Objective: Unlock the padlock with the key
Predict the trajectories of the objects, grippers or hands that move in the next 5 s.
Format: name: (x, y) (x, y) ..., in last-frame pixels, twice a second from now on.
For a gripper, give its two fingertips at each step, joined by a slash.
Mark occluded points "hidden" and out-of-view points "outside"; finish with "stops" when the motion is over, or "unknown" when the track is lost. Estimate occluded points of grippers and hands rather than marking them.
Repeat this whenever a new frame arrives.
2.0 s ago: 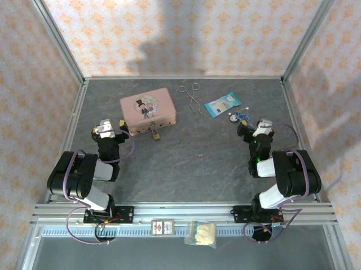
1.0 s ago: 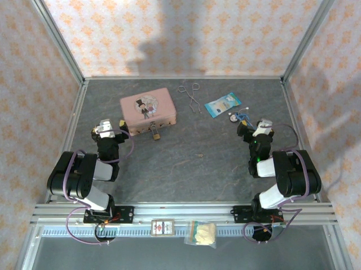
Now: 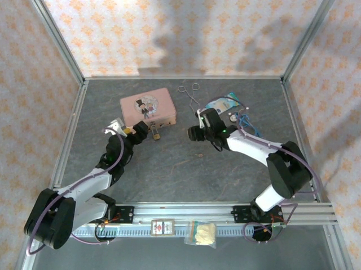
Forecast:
robot's left gripper: (129, 128)/(142, 121) (140, 126)/(152, 118) (142, 124)/(154, 116) (143, 124)/(154, 116) (146, 125)/(157, 117) (167, 136)/(174, 128) (175, 136)/(181, 128) (185, 137)/(185, 125) (186, 132)/(184, 122) (186, 132)/(184, 123) (186, 129)/(185, 126)
robot's right gripper: (191, 132)/(201, 129) (198, 152)/(205, 150) (199, 153)/(204, 152) (199, 157)/(203, 156) (201, 155)/(201, 155) (201, 148)/(201, 148) (197, 141)/(197, 141) (188, 132)/(188, 132) (186, 134)/(186, 134) stops

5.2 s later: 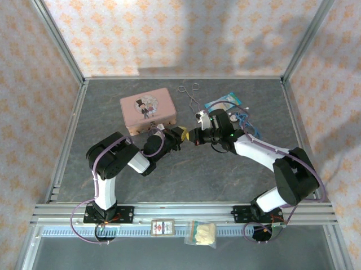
robot's left gripper: (186, 129)/(185, 128) (186, 128)/(186, 128) (186, 115)/(186, 115) (188, 114)/(188, 114) (188, 114)/(188, 114) (188, 116)/(189, 116) (187, 117)/(187, 114) (179, 119)/(183, 114) (185, 117)/(190, 113) stops
robot's right gripper: (188, 136)/(188, 136) (189, 135)/(190, 135) (191, 129)/(194, 129) (188, 126)/(191, 126) (188, 126)/(189, 126) (187, 124)/(188, 124) (188, 126)/(188, 126) (191, 123)/(191, 123) (188, 122)/(188, 122) stops

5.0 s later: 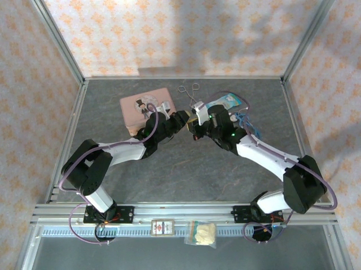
robot's left gripper: (187, 115)/(189, 113) (186, 115)/(186, 115) (182, 108)/(182, 108) (185, 107)/(185, 107) (185, 107)/(185, 107) (185, 108)/(185, 108) (179, 108)/(181, 107) (179, 111)/(183, 108) (187, 114)/(188, 113) (187, 112)/(187, 112) (187, 111)/(187, 111)
robot's right gripper: (188, 123)/(188, 123) (189, 121)/(192, 120) (191, 117)/(194, 116) (189, 117)/(189, 118) (186, 120)/(184, 121) (184, 121)/(183, 122) (184, 122)/(184, 122) (190, 119)/(190, 119) (189, 119)/(189, 119) (192, 117)/(196, 117) (190, 117)/(192, 117)

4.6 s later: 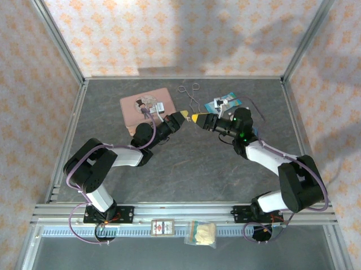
small metal key: (188, 119) (188, 118) (188, 119) (188, 120) hidden hidden hidden hidden (178, 136) (171, 134) (170, 134)
brass padlock: hidden hidden hidden hidden (155, 134) (156, 133) (156, 132) (157, 130) (161, 126) (163, 124) (164, 124)
pink cartoon case: (148, 111) (148, 111) (148, 111) (148, 111) (148, 111) (148, 111) (147, 110) (147, 110) (150, 104) (152, 102) (153, 102)
robot's left gripper: (187, 112)/(187, 112) (188, 111)/(188, 111) (188, 111)/(188, 111) (166, 113)/(169, 109) (151, 138)/(159, 132) (151, 137)/(160, 132) (153, 134)/(158, 132) (159, 131)/(160, 130) (164, 124)/(165, 123) stops
robot's right gripper: (193, 117)/(196, 116) (189, 117)/(190, 117) (189, 116)/(189, 116) (190, 121)/(190, 121) (193, 125)/(193, 125) (194, 125)/(194, 125) (194, 125)/(194, 125) (192, 129)/(192, 129) (182, 137)/(182, 137) (173, 132)/(173, 132) (171, 133)/(171, 133)

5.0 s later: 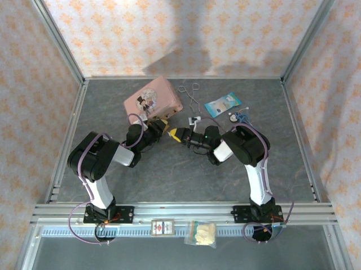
pink cartoon case: (153, 102) (154, 102) (154, 102) (154, 102) (155, 101) (155, 101) (155, 101) (156, 101) (157, 101) (160, 101) (161, 102)
robot's right gripper: (171, 132)/(171, 132) (173, 130)/(173, 130) (173, 131)/(173, 131) (172, 130)/(172, 130) (173, 128)/(173, 128) (172, 127)/(172, 127) (171, 126)/(171, 126) (171, 128)/(171, 128) (172, 128)/(172, 132) (179, 127)/(180, 135) (179, 128)/(186, 129)

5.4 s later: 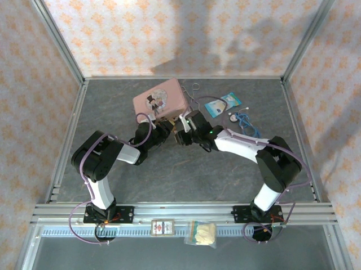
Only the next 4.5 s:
small metal key: (174, 131) (174, 130) (174, 130) (173, 130) (172, 133) (172, 137) (172, 141) (172, 145) hidden hidden
brass padlock: (170, 125) (170, 124) (170, 124) (169, 124) (168, 128) (168, 132) (169, 135) (170, 140) (166, 138) hidden
pink cartoon case: (161, 103) (162, 103) (162, 103) (161, 102) (163, 108) (164, 112) stops
robot's left gripper: (173, 124)/(173, 123) (173, 125)/(174, 124) (174, 126)/(174, 125) (173, 125)/(174, 124) (172, 129)/(173, 128) (172, 131)/(172, 130) (171, 136)/(172, 135) (165, 140)/(170, 133) (144, 132)/(149, 123) (142, 132)/(146, 123)
robot's right gripper: (178, 137)/(185, 134) (176, 137)/(182, 133) (175, 133)/(180, 130) (176, 132)/(176, 132) (175, 135)/(175, 135) (174, 137)/(175, 137) (183, 129)/(190, 128) (183, 129)/(191, 127) (164, 140)/(174, 135) (165, 144)/(173, 139)

